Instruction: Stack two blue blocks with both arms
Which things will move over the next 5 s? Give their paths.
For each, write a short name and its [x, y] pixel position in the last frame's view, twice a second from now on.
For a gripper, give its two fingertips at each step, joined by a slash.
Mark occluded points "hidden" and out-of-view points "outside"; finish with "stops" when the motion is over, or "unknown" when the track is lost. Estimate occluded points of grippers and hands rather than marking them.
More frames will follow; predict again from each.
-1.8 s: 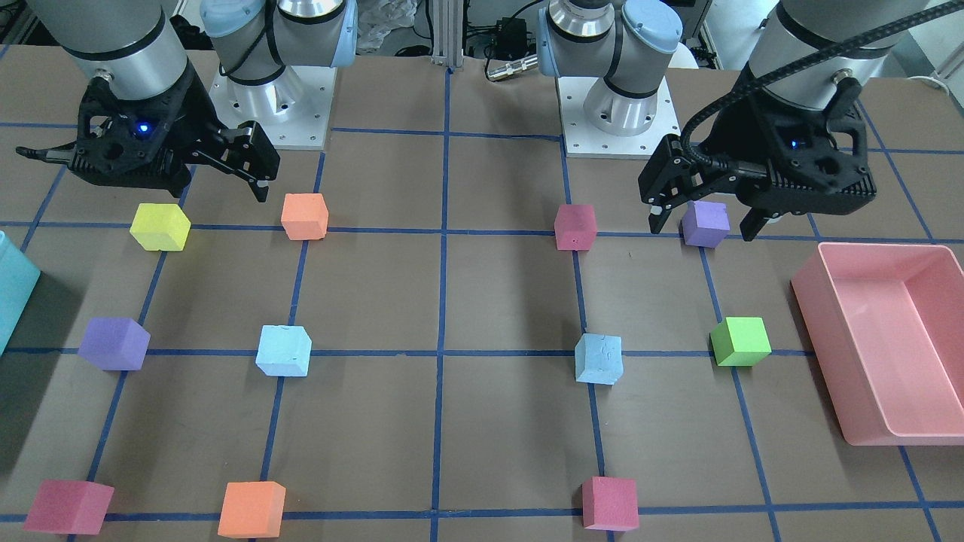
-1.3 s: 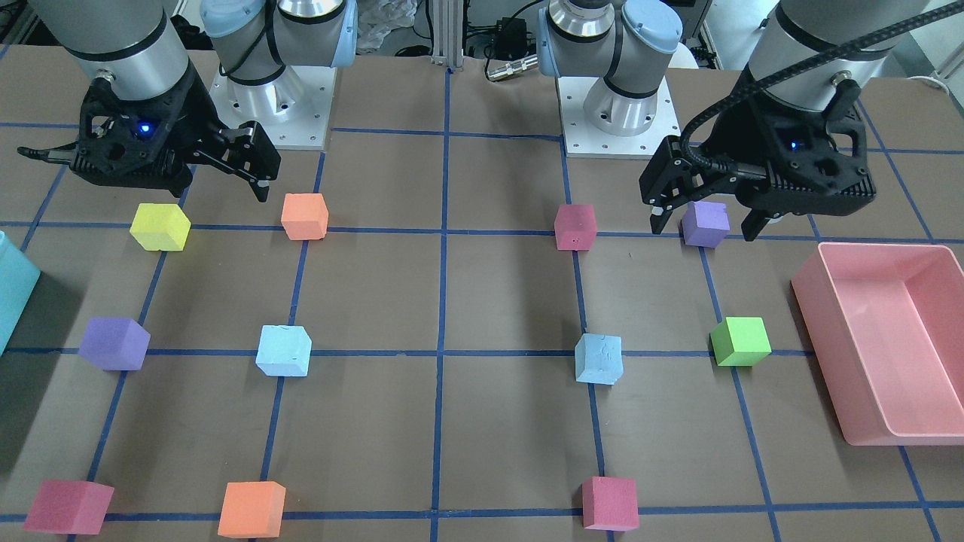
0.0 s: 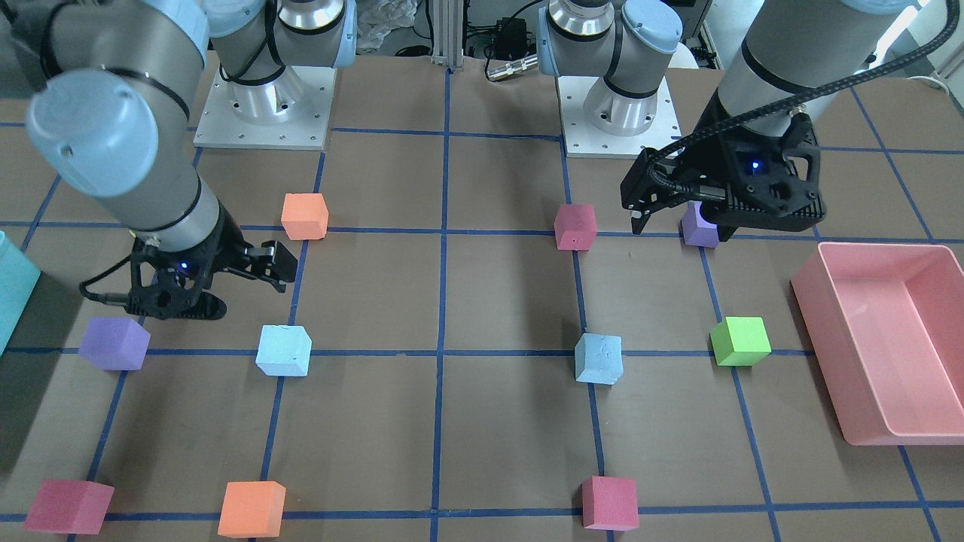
light blue block: [283, 351] [283, 351] [283, 351] [283, 351] [288, 354] [333, 386] [379, 419] [423, 450] stops
light blue block: [598, 358] [598, 358] [598, 358] [598, 358] [598, 359] [601, 363] [603, 367] [606, 371] [613, 387] [620, 404] [620, 420]
robot's left gripper: [714, 237]/[636, 231] [680, 272]/[611, 268] [650, 332]/[590, 329] [634, 351]/[579, 349] [629, 359]/[576, 357] [616, 363]/[586, 363] [617, 367]/[590, 366] [623, 375]/[595, 375] [632, 392]/[603, 392] [638, 408]/[607, 407] [645, 421]/[612, 420]
robot's right gripper: [281, 286]/[212, 283] [296, 342]/[233, 340] [308, 346]/[250, 343] [313, 352]/[257, 350] [304, 355]/[268, 353] [308, 375]/[271, 371] [385, 436]/[347, 431] [441, 452]/[404, 447] [449, 451]/[413, 446] [453, 450]/[409, 445] [460, 448]/[399, 440]

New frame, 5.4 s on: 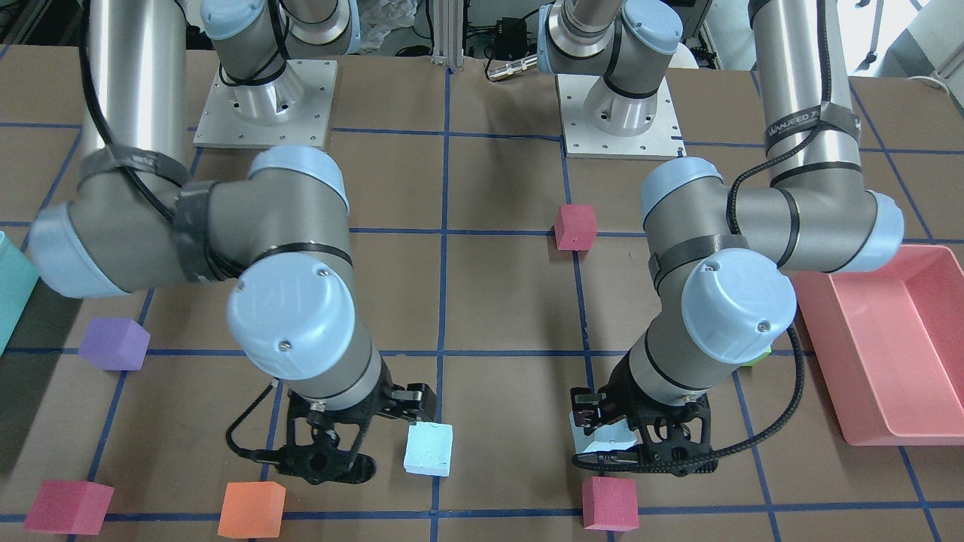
light blue block: [601, 429] [524, 435] [466, 440] [451, 440] [435, 441] stops
robot's left gripper: [621, 429]/[588, 429] [541, 442]/[507, 442] [487, 439]/[453, 440] [460, 435]/[426, 436] [453, 435]/[419, 435] [449, 437]/[416, 437] [448, 443]/[414, 443] [461, 441]/[399, 442] [499, 426]/[428, 424] [648, 330]/[569, 324] [691, 225]/[612, 221]
robot's right gripper: [413, 417]/[343, 409] [305, 331]/[225, 334] [278, 260]/[199, 263] [271, 255]/[194, 257] [243, 248]/[162, 247] [243, 226]/[161, 225] [251, 209]/[172, 208] stops

